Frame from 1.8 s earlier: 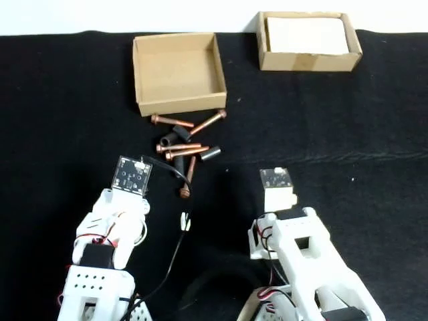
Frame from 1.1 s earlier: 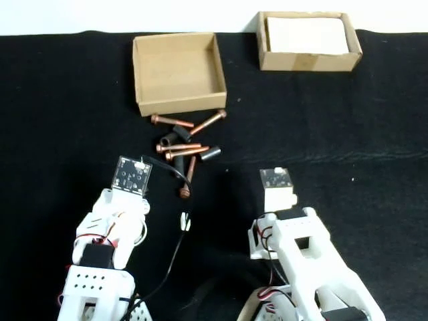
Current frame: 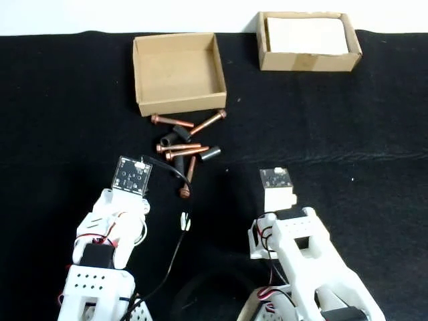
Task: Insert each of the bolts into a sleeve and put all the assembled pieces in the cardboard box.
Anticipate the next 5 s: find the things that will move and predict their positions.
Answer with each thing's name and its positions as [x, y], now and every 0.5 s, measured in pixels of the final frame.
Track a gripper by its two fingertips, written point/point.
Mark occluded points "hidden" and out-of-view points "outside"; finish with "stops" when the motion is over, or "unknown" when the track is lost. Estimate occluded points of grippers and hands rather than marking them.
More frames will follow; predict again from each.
left gripper: [124, 197]/[131, 198] [125, 197]/[132, 199] [109, 206]/[116, 207] [108, 216]/[114, 216] [107, 219]/[114, 220] [107, 219]/[114, 220] [104, 216]/[111, 217] [82, 206]/[89, 206] [57, 200]/[66, 200] [54, 189]/[65, 188] [56, 175]/[68, 173]
right gripper: [273, 229]/[280, 228] [273, 229]/[280, 228] [273, 229]/[280, 228] [272, 228]/[279, 227] [272, 227]/[279, 227] [273, 228]/[279, 228] [272, 227]/[279, 227] [273, 173]/[280, 172] [284, 150]/[292, 146] [283, 151]/[292, 146] [278, 155]/[289, 151]

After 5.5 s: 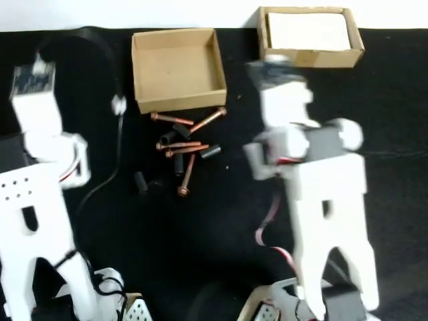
left gripper: [59, 162]/[72, 159] [26, 200]/[41, 195] [13, 215]/[28, 208] [16, 219]/[31, 212] [20, 221]/[35, 214] [20, 221]/[35, 214] [21, 221]/[35, 213] [21, 221]/[36, 213] [28, 213]/[44, 207] [67, 189]/[84, 187] [144, 145]/[162, 148]
right gripper: [274, 159]/[286, 156] [211, 140]/[227, 134] [181, 144]/[196, 138] [172, 157]/[188, 150] [168, 164]/[184, 156] [170, 165]/[186, 158] [173, 167]/[188, 160] [172, 166]/[183, 161] [186, 150]/[197, 146] [253, 114]/[265, 112] [300, 155]/[312, 156]

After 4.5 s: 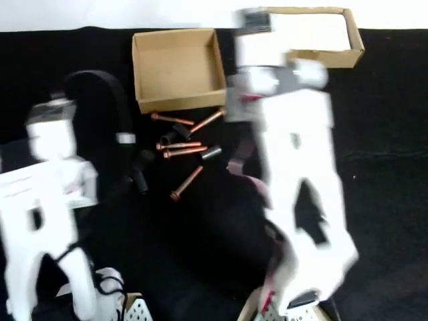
copper bolt: [178, 145] [178, 145] [178, 145] hidden [178, 148] [179, 156] [179, 162] stops
copper bolt: [185, 152] [185, 152] [185, 152] [185, 152] [186, 155] [187, 162] [187, 167] stops
black sleeve: [211, 153] [211, 153] [211, 153] [211, 153] [212, 155] [215, 159] [217, 163] [219, 172] [221, 178] stops
left gripper: [67, 189]/[84, 187] [144, 145]/[162, 148] [193, 120]/[211, 128] [196, 122]/[212, 131] [195, 121]/[209, 129] [199, 122]/[210, 129] [202, 124]/[210, 130] [201, 125]/[213, 134] [203, 126]/[212, 134] [199, 123]/[205, 127] [190, 115]/[197, 119]
right gripper: [253, 114]/[265, 112] [300, 155]/[312, 156] [324, 189]/[336, 191] [317, 203]/[329, 205] [316, 204]/[328, 205] [316, 204]/[328, 205] [316, 204]/[328, 205] [316, 204]/[328, 205] [316, 204]/[328, 205] [318, 199]/[332, 200] [321, 190]/[338, 191]

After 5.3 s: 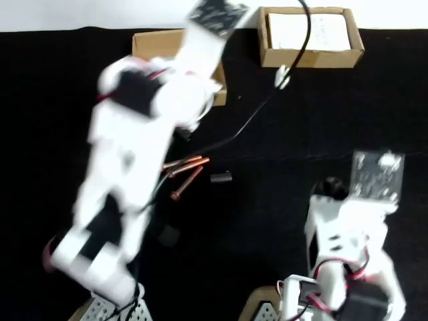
copper bolt: hidden [166, 119] [159, 138] [189, 122] [217, 117] [224, 117] [226, 120] [234, 126] [235, 137] [233, 149] [233, 157]
black sleeve: [332, 185] [318, 195] [276, 171] [230, 172] [216, 177] [219, 178] [223, 180] hidden hidden hidden [234, 169]
left gripper: [185, 110]/[192, 114] [160, 119]/[170, 123] [153, 134]/[166, 138] [182, 119]/[194, 125] [212, 114]/[222, 120] [219, 113]/[230, 119] [221, 116]/[232, 122] [230, 122]/[240, 129] [230, 134]/[240, 141] [228, 147]/[238, 154] [221, 154]/[234, 163]
right gripper: [323, 185]/[341, 186] [310, 194]/[326, 195] [269, 173]/[283, 169] [223, 175]/[236, 170] [210, 181]/[222, 175] [212, 182]/[225, 175] [217, 183]/[229, 177] [217, 183]/[229, 176] [220, 180]/[232, 173] [223, 177]/[236, 170] [228, 171]/[241, 166]

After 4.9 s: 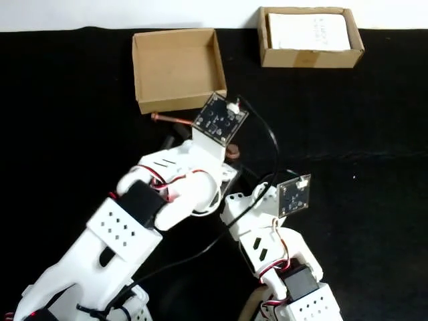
copper bolt: [231, 159] [241, 150] [238, 85] [221, 49] [209, 55] [203, 71] hidden [201, 76] stops
black sleeve: [232, 171] [242, 159] [239, 92] [221, 55] [210, 57] hidden hidden [201, 83] stops
left gripper: [227, 157]/[237, 164] [200, 142]/[223, 160] [106, 150]/[125, 156] [74, 178]/[89, 178] [87, 189]/[102, 189] [87, 190]/[102, 190] [86, 190]/[101, 191] [82, 193]/[98, 193] [83, 185]/[99, 185] stops
right gripper: [226, 174]/[239, 168] [234, 161]/[249, 157] [231, 93]/[245, 90] [214, 54]/[227, 52] [201, 57]/[214, 55] [193, 66]/[209, 65] [189, 61]/[207, 60] [210, 95]/[227, 90] [223, 151]/[236, 138] [220, 175]/[225, 158] [219, 182]/[221, 166]

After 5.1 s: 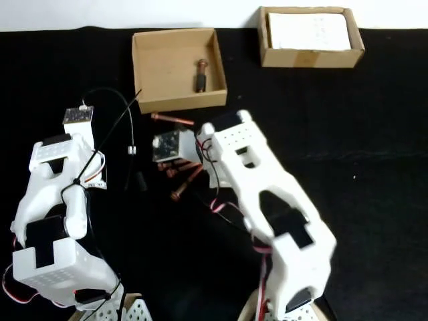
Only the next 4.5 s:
copper bolt: [172, 119] [172, 119] [172, 119] [172, 119] [172, 119] [172, 119] [172, 119] [172, 120] [169, 126] [165, 128]
black sleeve: [182, 131] [182, 131] hidden hidden [182, 131] [182, 131] [182, 131] [183, 132] [181, 138] [173, 146]
left gripper: [83, 183]/[99, 183] [83, 183]/[99, 183] [83, 183]/[99, 183] [101, 162]/[117, 157] [136, 126]/[150, 115] [147, 122]/[162, 109] [149, 125]/[164, 112] [153, 127]/[165, 115] [156, 127]/[167, 118] [158, 127]/[165, 122]
right gripper: [219, 183]/[221, 167] [220, 183]/[221, 172] [223, 179]/[225, 169] [256, 172]/[263, 164] [291, 171]/[300, 166] [292, 181]/[302, 175] stops

